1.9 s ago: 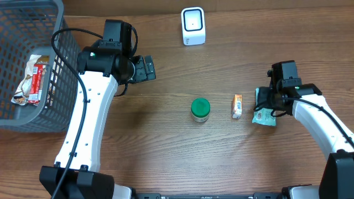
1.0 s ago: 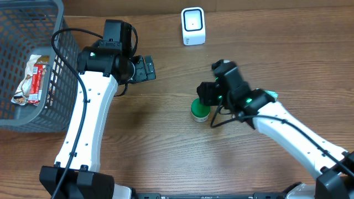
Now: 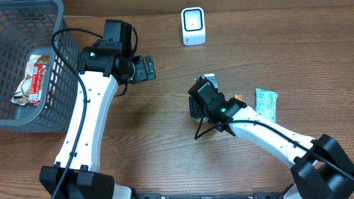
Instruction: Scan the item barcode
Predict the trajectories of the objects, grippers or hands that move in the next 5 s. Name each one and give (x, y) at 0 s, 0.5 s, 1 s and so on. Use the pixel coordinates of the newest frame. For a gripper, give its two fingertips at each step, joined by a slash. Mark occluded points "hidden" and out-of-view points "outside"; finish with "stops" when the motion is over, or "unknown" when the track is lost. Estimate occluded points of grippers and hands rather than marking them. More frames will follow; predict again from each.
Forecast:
green-lidded jar: (200, 110) (203, 111) (206, 113) (208, 114) (207, 113) (215, 117) (218, 119) stops
robot's right gripper: (193, 103)/(210, 101) (196, 105)/(212, 102) (196, 108)/(217, 103) (198, 111)/(219, 105) (195, 108)/(215, 102) (202, 116)/(218, 110) (207, 119)/(223, 115) (213, 117)/(229, 112) (211, 118)/(229, 113) (205, 116)/(228, 110) (224, 92)/(251, 92)

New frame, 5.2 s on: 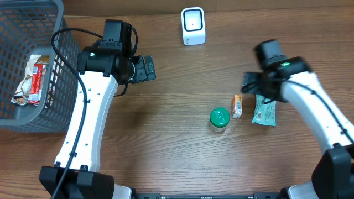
robot's left gripper: (122, 78)/(150, 72) (122, 78)/(150, 72) (122, 78)/(150, 72) (122, 78)/(150, 72) (122, 78)/(150, 72) (122, 78)/(150, 72) (122, 78)/(150, 72) (122, 74)/(151, 67) (127, 80)/(141, 79) (62, 29)/(92, 24) outside/(25, 17)
robot's right gripper: (250, 89)/(276, 95) (274, 104)/(279, 106) (269, 108)/(273, 109) (265, 103)/(269, 104) (262, 105)/(272, 106) (248, 81)/(273, 86) stops

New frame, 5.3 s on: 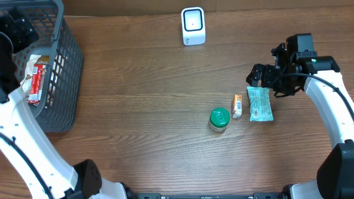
cream and brown snack pouch: (32, 80) (32, 80) (32, 80) (32, 80) (32, 80) (32, 80) (33, 80) (33, 80) (25, 67) (15, 50) (11, 39)
red stick packet: (36, 83) (36, 83) (36, 83) (36, 83) (36, 83) (36, 83) (37, 83) (37, 83) (27, 70) (14, 54) (10, 43)
robot's left gripper: outside/(20, 23) outside/(31, 36) outside/(16, 57) (9, 85)/(36, 70) (25, 80)/(51, 71) (32, 83)/(56, 77) (39, 85)/(58, 80) (47, 83)/(53, 82) (47, 83)/(52, 81) (14, 59)/(20, 55) outside

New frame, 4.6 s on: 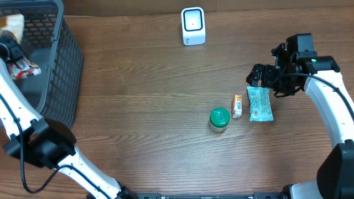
cream and brown snack pouch: (14, 48) (15, 40) (47, 45) (93, 57) (143, 73) (166, 96) (174, 108) (175, 114) (174, 116) stops
red stick packet: (12, 52) (14, 44) (45, 48) (90, 60) (140, 74) (167, 95) (177, 108) (177, 115) (176, 118) stops
robot's left gripper: (9, 56)/(16, 52) outside/(1, 31) (49, 46)/(57, 42) (96, 53)/(104, 50) (144, 77)/(151, 76) (171, 99)/(178, 99) (172, 111)/(178, 110) (171, 117)/(183, 114) (168, 117)/(186, 114) (171, 117)/(182, 115) (173, 119)/(173, 119)

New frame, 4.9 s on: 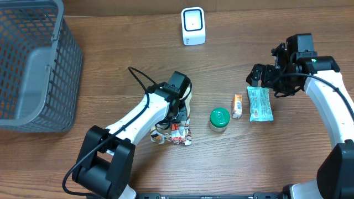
robot's left gripper: (173, 119)/(174, 119) (170, 112)/(173, 112) (164, 112)/(173, 112) (165, 115)/(172, 115) (168, 114)/(170, 114) (162, 116)/(172, 117) (162, 106)/(176, 106) (144, 96)/(167, 91) (130, 97)/(155, 87) stops

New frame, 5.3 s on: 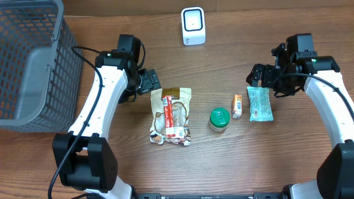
robot's right gripper: (248, 81)/(272, 86) (249, 87)/(261, 90) (230, 101)/(239, 102) (206, 112)/(232, 108) (208, 110)/(234, 107) (206, 102)/(232, 98) (240, 94)/(268, 98) (259, 94)/(283, 99) (257, 103)/(277, 107) (251, 109)/(272, 117) (250, 119)/(268, 126)

